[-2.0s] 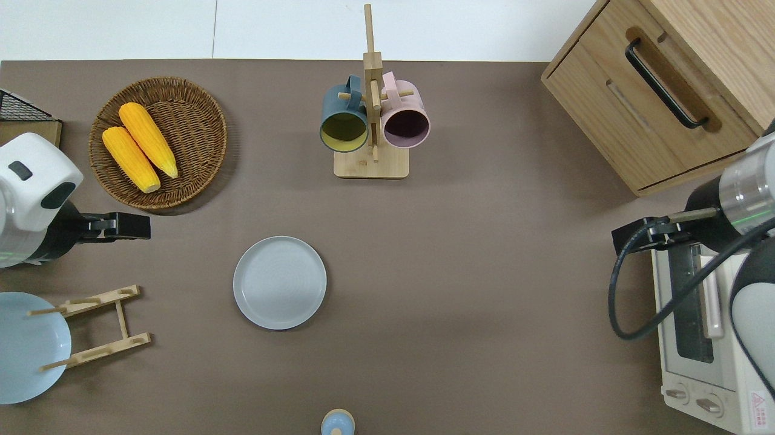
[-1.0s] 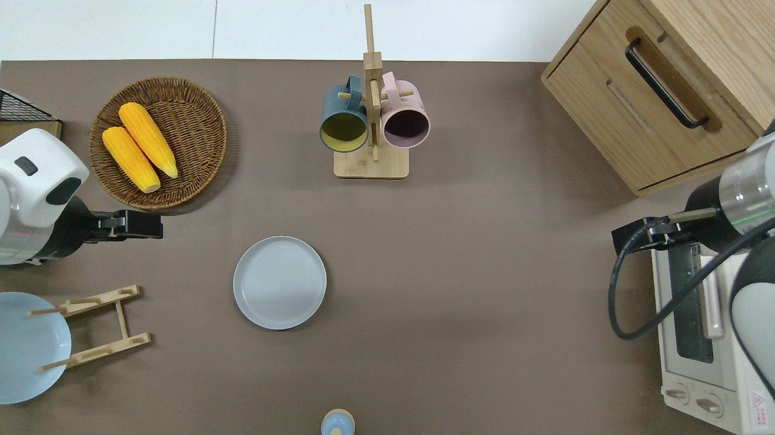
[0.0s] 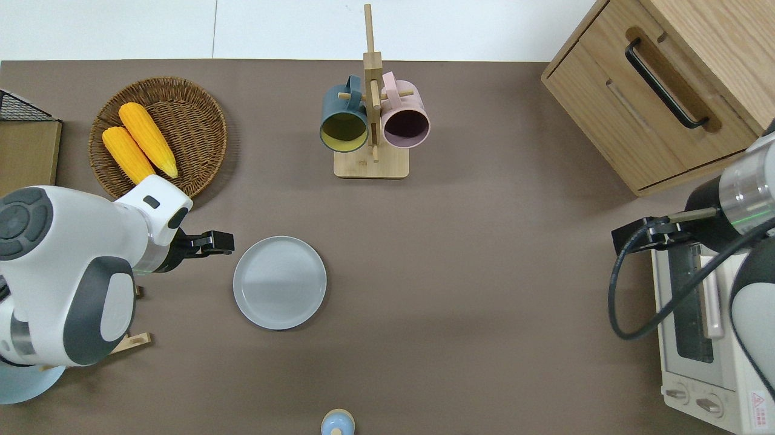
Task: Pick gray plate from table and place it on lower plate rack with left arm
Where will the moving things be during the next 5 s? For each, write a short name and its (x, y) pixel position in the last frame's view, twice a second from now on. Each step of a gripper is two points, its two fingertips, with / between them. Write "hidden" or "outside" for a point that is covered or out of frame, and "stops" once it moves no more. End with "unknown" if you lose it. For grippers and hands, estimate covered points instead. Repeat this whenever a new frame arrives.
gray plate: (280, 283) (280, 283) (280, 281) (282, 273) (282, 272) (282, 270) (282, 267) (275, 268) (251, 259) (215, 260) (170, 267)
robot's left gripper: (228, 249)/(180, 258) (248, 265)/(204, 274) (254, 274)/(221, 281) (241, 281)/(240, 281) (241, 281)/(240, 281) (241, 278)/(240, 278) (239, 275)/(237, 276) (229, 275)/(228, 275) (202, 268)/(200, 268) (164, 269)/(163, 269) (118, 269)/(116, 269)

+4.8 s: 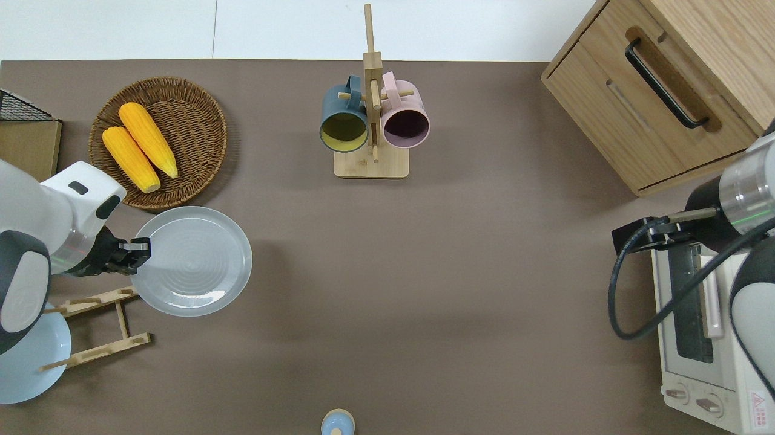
gray plate: (191, 261) (139, 276) (86, 291) (35, 306) (45, 312) (60, 319) (61, 327) (70, 327) (73, 327) (77, 327) (82, 326)
robot's left gripper: (135, 269)/(133, 269) (79, 273)/(77, 274) (2, 292)/outside outside outside (0, 319)/outside outside (9, 336)/(6, 336) (12, 336)/(9, 337) (12, 332)/(10, 332) (24, 333)/(22, 333)

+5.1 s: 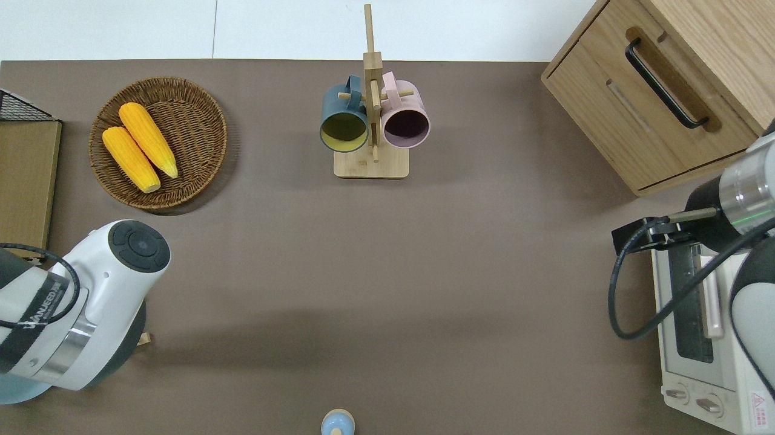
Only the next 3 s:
robot's left gripper: (25, 333)/(23, 334) (31, 334)/(29, 335) (55, 328)/(9, 340) (70, 319)/(2, 333) (99, 294)/(27, 306) (151, 269)/(88, 277) (154, 246)/(92, 251)

